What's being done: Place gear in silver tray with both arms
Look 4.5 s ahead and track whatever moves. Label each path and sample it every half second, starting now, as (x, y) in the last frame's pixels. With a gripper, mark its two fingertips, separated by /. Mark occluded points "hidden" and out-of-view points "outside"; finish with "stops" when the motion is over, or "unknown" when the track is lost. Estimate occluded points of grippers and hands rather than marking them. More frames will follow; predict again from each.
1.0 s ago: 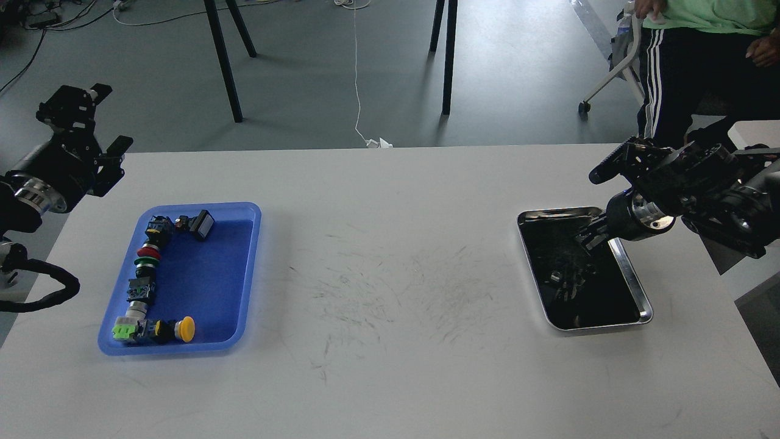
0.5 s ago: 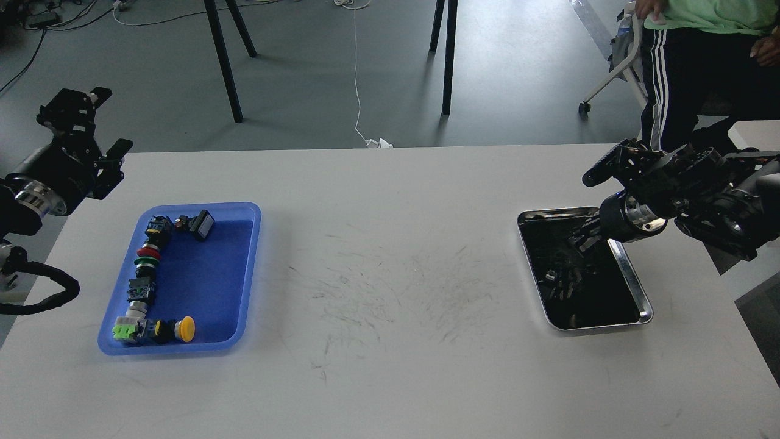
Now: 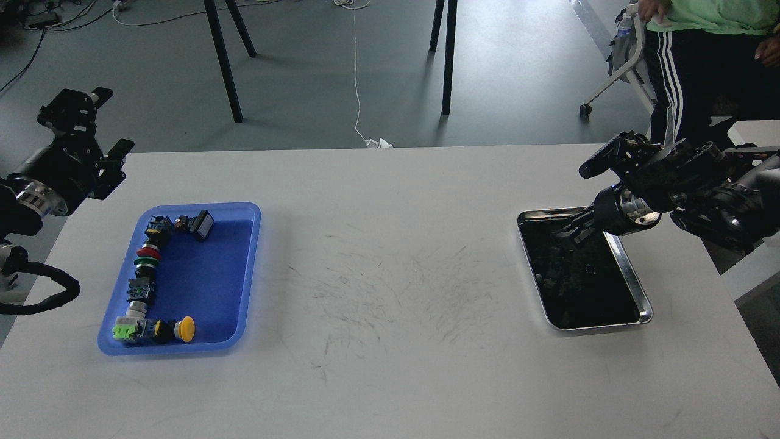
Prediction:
robot's left gripper: (102, 91)/(125, 139) (82, 70)/(109, 119) (104, 75)/(133, 124) (130, 85)/(147, 135) (105, 41)/(133, 98) (123, 39)/(155, 95) (138, 18)/(176, 77) (173, 22)/(201, 79) stops
robot's right gripper: (556, 240)/(576, 222) (527, 180)/(555, 165) (539, 62)/(567, 76) (591, 41)/(593, 86) (593, 30)/(584, 80) (602, 10)/(584, 64) (564, 26)/(543, 81) (559, 46)/(537, 100) (553, 44)/(529, 99) (562, 33)/(536, 89)

